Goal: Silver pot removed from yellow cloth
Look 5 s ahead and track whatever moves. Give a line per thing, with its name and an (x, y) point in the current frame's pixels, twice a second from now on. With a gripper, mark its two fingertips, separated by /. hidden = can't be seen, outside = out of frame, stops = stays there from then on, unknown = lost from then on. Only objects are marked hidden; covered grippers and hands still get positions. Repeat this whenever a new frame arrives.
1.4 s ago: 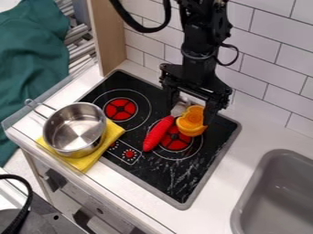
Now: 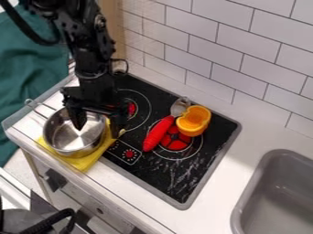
silver pot: (74, 129) (75, 128) (75, 126) (86, 119) (97, 120) (100, 125) (103, 130) (103, 132) (100, 130) (109, 119) (129, 103)
yellow cloth: (80, 138) (80, 138) (80, 135) (95, 135) (107, 139) (106, 141) (106, 144) (105, 144) (105, 144) (104, 142) (105, 140)
black robot gripper: (79, 130)/(115, 138) (91, 135)/(111, 140) (98, 137)/(108, 142) (111, 128)/(120, 132) (122, 131)/(131, 134) (120, 127)/(140, 133) (118, 123)/(150, 131) (120, 130)/(152, 139) (122, 131)/(138, 135) (131, 121)/(140, 123) (149, 104)/(158, 107)

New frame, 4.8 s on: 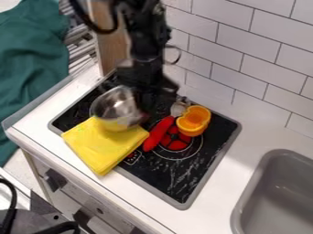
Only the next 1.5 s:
silver pot: (119, 108) (141, 97) (144, 96) (148, 95)
black robot gripper: (139, 110)/(149, 113) (159, 98)/(168, 101) (156, 92)/(175, 97) (153, 86)/(182, 94)

